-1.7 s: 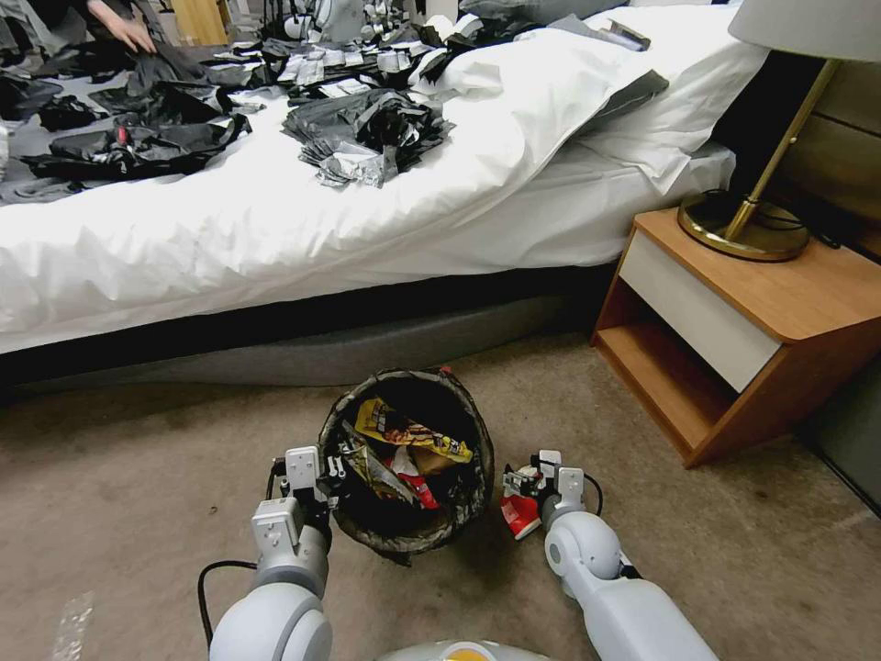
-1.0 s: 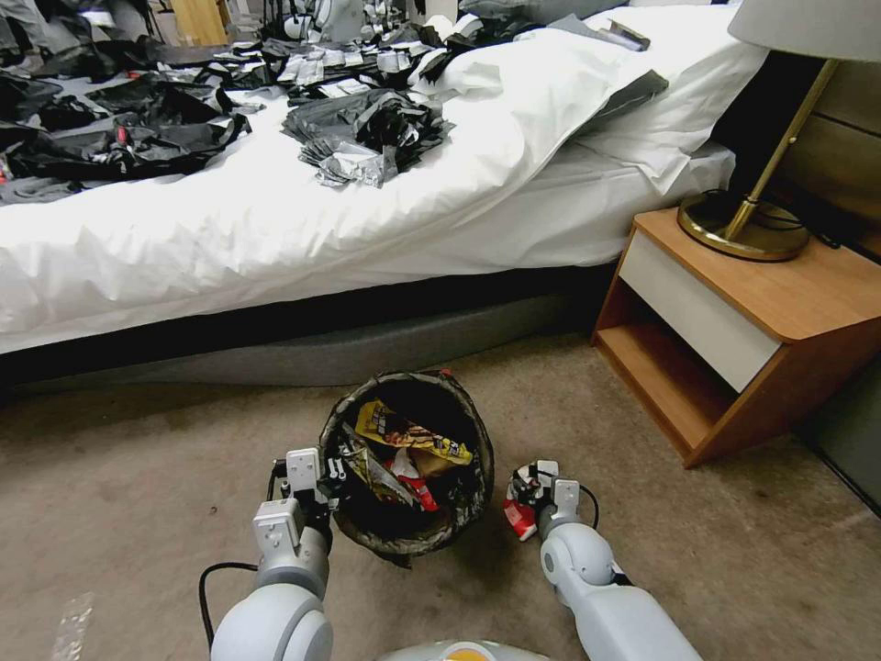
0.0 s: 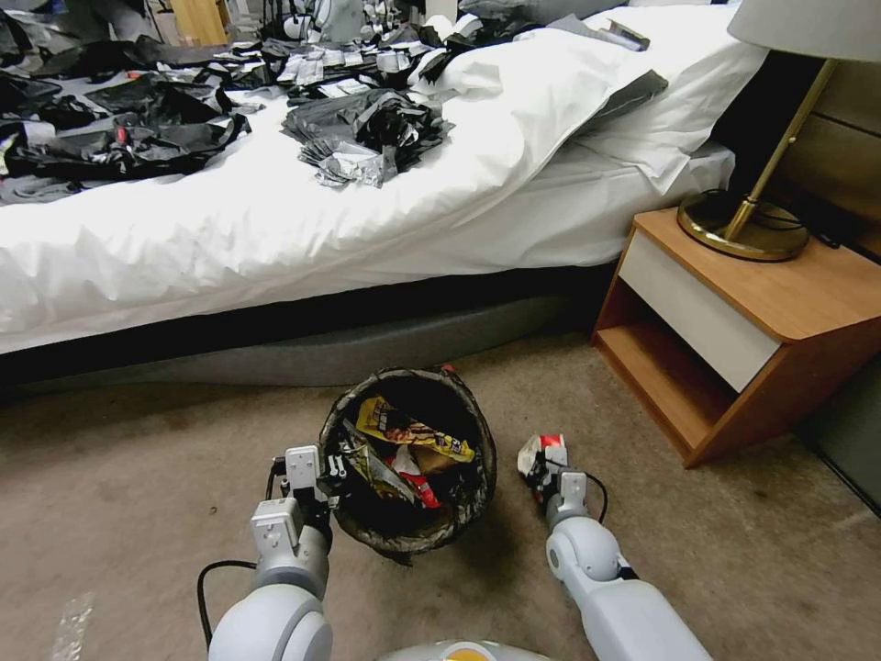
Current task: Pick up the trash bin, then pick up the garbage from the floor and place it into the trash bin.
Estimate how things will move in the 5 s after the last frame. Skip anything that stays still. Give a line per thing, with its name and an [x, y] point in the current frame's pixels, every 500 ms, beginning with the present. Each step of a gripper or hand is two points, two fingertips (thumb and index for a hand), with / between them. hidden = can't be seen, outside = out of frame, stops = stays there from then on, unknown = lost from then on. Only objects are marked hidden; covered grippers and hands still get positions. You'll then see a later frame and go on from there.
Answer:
trash bin with black liner: [407, 461] [411, 468] [414, 472] [414, 470] [414, 468] [414, 470] [413, 473] [413, 472] [410, 470] [407, 486] [407, 462]
crushed red and white paper cup: [542, 460] [526, 312] [425, 367] [409, 404] [418, 423] [402, 427] [385, 432] [409, 424] [431, 461] [407, 479] [412, 453]
human hand on the left: outside [37, 18]/[32, 28] [53, 34]/[54, 49] [47, 45]/[48, 60] [34, 52]/[33, 67] [42, 53]/[42, 67] [49, 54]/[50, 67] [50, 48]/[54, 61] stops
human hand on the right: outside [107, 26]/[114, 37] [114, 35]/[124, 46] [108, 43]/[117, 54] [98, 51]/[106, 62] [94, 53]/[101, 64] [90, 54]/[97, 65] [81, 52]/[87, 63] [80, 54]/[85, 65] [70, 62]/[74, 73] [67, 60]/[71, 71]
robot's right gripper: [539, 453]/[539, 453] [536, 297]/[536, 297] [409, 384]/[409, 385] [393, 436]/[392, 436] [417, 431]/[405, 440] [428, 423]/[388, 452] [436, 391]/[374, 442] [476, 370]/[410, 408] [488, 429]/[430, 449] [482, 472]/[426, 489] [491, 459]/[434, 478]

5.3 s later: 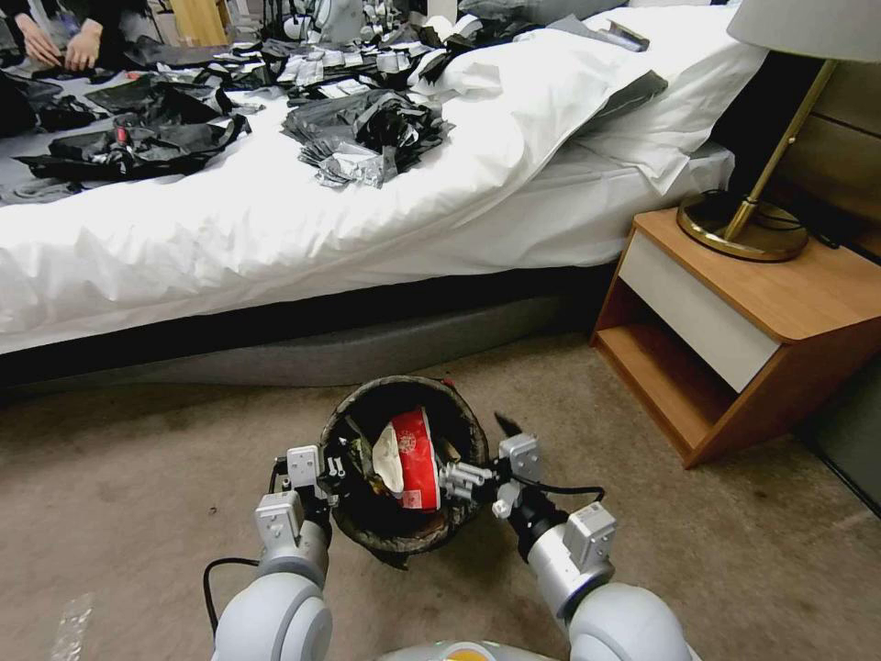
trash bin with black liner: [405, 467] [399, 474] [400, 471] [401, 468] [401, 466] [401, 465] [400, 463] [399, 459] [397, 455] [393, 451] [385, 458]
crushed red and white paper cup: [407, 460] [401, 467] [403, 462] [405, 458] [405, 456] [405, 456] [405, 454] [405, 450] [402, 447] [398, 443] [392, 451]
human hand on the left: [56, 51]/[59, 65] [51, 48]/[54, 61] [100, 48]/[103, 60] [171, 46]/[172, 57] [319, 39]/[313, 49] [436, 35]/[423, 44] [574, 31]/[557, 41] [733, 25]/[716, 38] outside outside outside
human hand on the right: [66, 59]/[70, 70] [72, 59]/[76, 72] [118, 55]/[119, 65] [185, 50]/[182, 59] [329, 43]/[322, 51] [458, 41]/[457, 51] [608, 38]/[613, 50] [776, 33]/[782, 45] outside outside outside
robot's left gripper: [330, 438]/[331, 438] [325, 446]/[325, 446] [325, 444]/[325, 444] [325, 441]/[326, 441] [325, 440]/[325, 440] [325, 439]/[325, 439] [324, 437]/[324, 437] [323, 433]/[323, 433] [321, 429]/[321, 429] [318, 428]/[318, 428] [305, 426]/[305, 426]
robot's right gripper: [495, 415]/[434, 435] [567, 347]/[489, 371] [630, 370]/[553, 382] [633, 369]/[557, 379] [632, 367]/[557, 378] [630, 366]/[553, 378] [626, 367]/[551, 380] [619, 369]/[543, 385] [616, 369]/[540, 385] stops

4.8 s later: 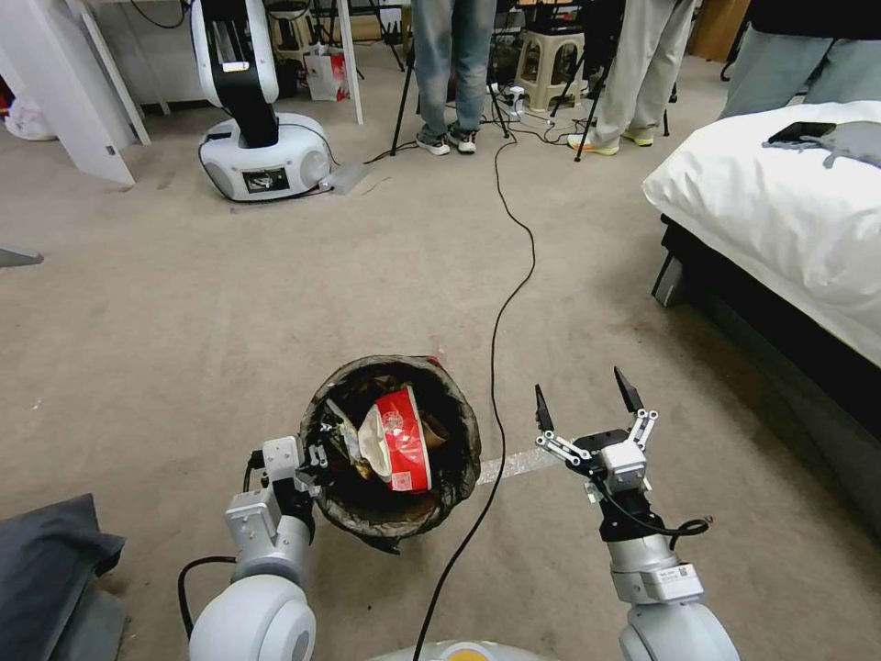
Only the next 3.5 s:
trash bin with black liner: [390, 449] [378, 472] [372, 487] [369, 475] [364, 455] stops
crushed red and white paper cup: [395, 439] [386, 468] [382, 485] [381, 470] [375, 450] stops
robot's left gripper: [313, 425]/[313, 425] [304, 447]/[304, 447] [301, 474]/[302, 474] [304, 465]/[314, 461] [288, 435]/[328, 417] [268, 414]/[327, 393] [278, 444]/[348, 447] [269, 458]/[342, 458]
robot's right gripper: [614, 371]/[539, 389] [613, 373]/[538, 391] [610, 377]/[535, 397] [598, 380]/[524, 404] [578, 387]/[507, 414] [571, 392]/[500, 420] [592, 391]/[516, 407] [593, 390]/[518, 405]

